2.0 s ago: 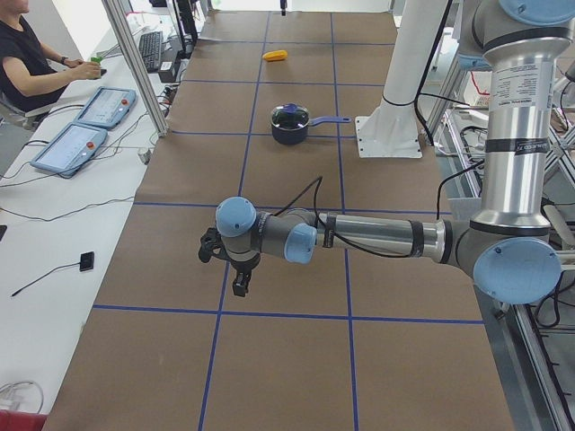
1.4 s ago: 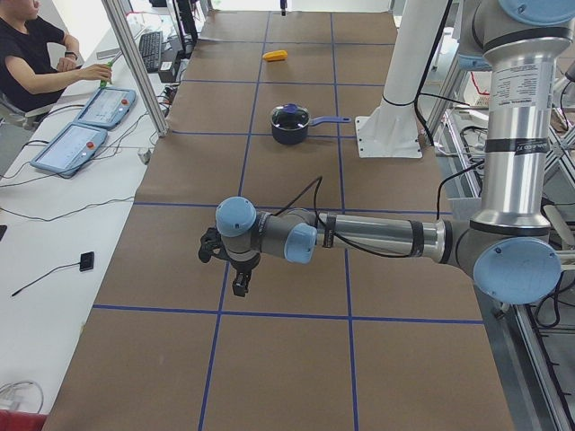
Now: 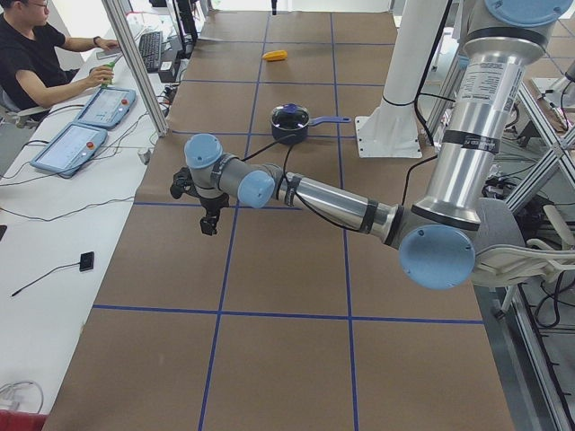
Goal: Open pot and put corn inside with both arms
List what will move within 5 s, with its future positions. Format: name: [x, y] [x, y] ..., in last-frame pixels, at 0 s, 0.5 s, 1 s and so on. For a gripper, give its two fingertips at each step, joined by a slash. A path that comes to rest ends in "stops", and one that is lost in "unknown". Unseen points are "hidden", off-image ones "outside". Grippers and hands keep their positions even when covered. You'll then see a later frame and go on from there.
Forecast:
robot's left gripper: [214, 231]/[225, 207] [215, 198]/[226, 175] [226, 171]/[233, 150] [237, 144]/[241, 124] [248, 127]/[252, 109] [255, 114]/[258, 99] [262, 111]/[266, 96] [275, 112]/[280, 97] [282, 114]/[287, 101] [285, 116]/[290, 102] [287, 117]/[291, 104]
robot's right gripper: [275, 15]/[275, 7] [273, 13]/[273, 5] [272, 14]/[272, 5] [270, 15]/[269, 7] [272, 18]/[270, 10] [273, 25]/[271, 17] [273, 28]/[270, 21] stops

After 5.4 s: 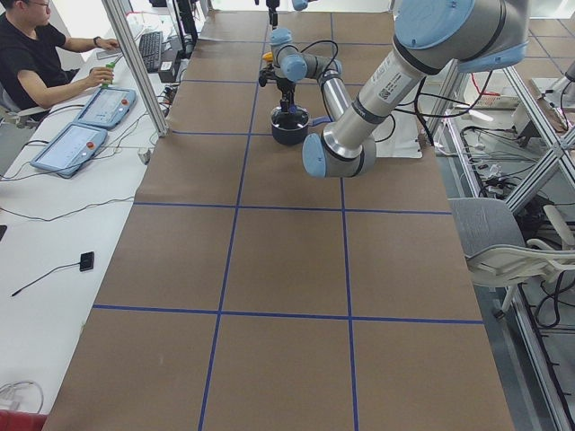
glass lid with blue knob: [290, 116] [290, 116] [290, 116] [290, 115] [291, 113] [292, 111] [290, 112] [284, 119] [277, 130] [270, 140] [264, 151]
robot's left gripper: [288, 117]/[292, 105] [289, 116]/[293, 105] [290, 116]/[293, 106] [290, 116]/[293, 106] [290, 116]/[293, 106] [291, 112]/[294, 102] [291, 110]/[295, 100] [284, 118]/[289, 108] [277, 130]/[283, 119] [269, 142]/[277, 130] [259, 152]/[268, 141]
robot's right gripper: [274, 32]/[272, 24] [274, 32]/[272, 24] [274, 32]/[271, 24] [274, 32]/[271, 25] [274, 32]/[271, 25] [274, 32]/[271, 25] [274, 34]/[271, 26] [275, 39]/[271, 32] [272, 47]/[268, 39] [273, 56]/[269, 47] [278, 59]/[273, 50]

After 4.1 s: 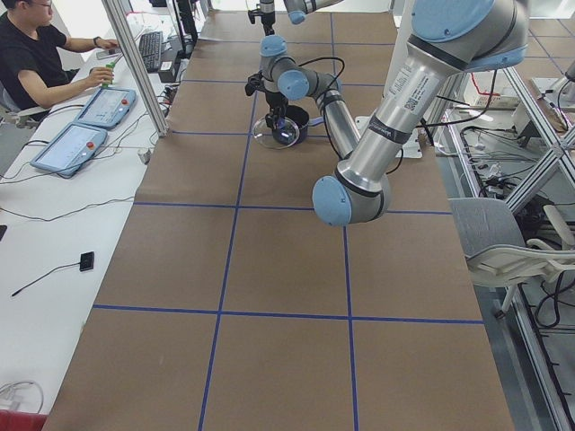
glass lid with blue knob: [276, 132] [269, 142] [262, 153] [258, 158] [259, 161] [260, 170] [260, 186] [259, 199] [259, 211] [259, 223] [259, 226]
yellow corn cob: hidden hidden hidden [274, 56] [271, 56] [268, 60] [272, 79] [277, 88] [283, 96] [288, 103] [290, 106]
robot's left gripper: [275, 132]/[282, 121] [267, 144]/[275, 133] [258, 154]/[268, 142] [256, 158]/[266, 146] [256, 160]/[266, 148] [258, 170]/[268, 159] [256, 186]/[267, 174] [259, 200]/[269, 188] [257, 219]/[267, 206] [255, 230]/[265, 217] [258, 225]/[267, 212]
robot's right gripper: [272, 48]/[268, 40] [274, 57]/[269, 48] [278, 59]/[274, 51] [278, 59]/[275, 55] [275, 59]/[272, 55] [269, 61]/[267, 57] [274, 82]/[272, 79] [284, 98]/[282, 94] [291, 107]/[288, 103] [293, 110]/[290, 106] [294, 111]/[291, 108]

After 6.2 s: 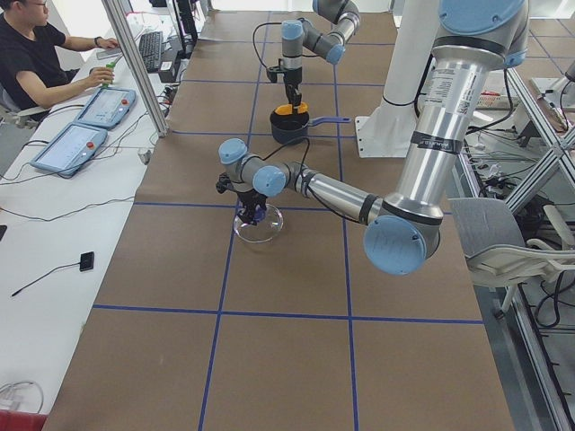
yellow corn cob: [291, 109] [293, 119] [295, 128] stops
robot's left gripper: [255, 224]/[264, 211] [255, 224]/[264, 211] [252, 224]/[265, 206] [242, 221]/[255, 202] [227, 231]/[240, 210] [233, 246]/[245, 222] [238, 250]/[249, 225] [241, 256]/[252, 230] [244, 266]/[256, 241] [243, 270]/[256, 244] [243, 271]/[256, 245]
robot's right gripper: [295, 114]/[291, 110] [296, 114]/[289, 106] [295, 113]/[288, 105] [283, 105]/[278, 96] [275, 98]/[271, 89] [270, 93]/[267, 85] [262, 82]/[259, 74] [243, 48]/[243, 42] [243, 33]/[243, 25] [258, 31]/[258, 22] [269, 24]/[271, 17]

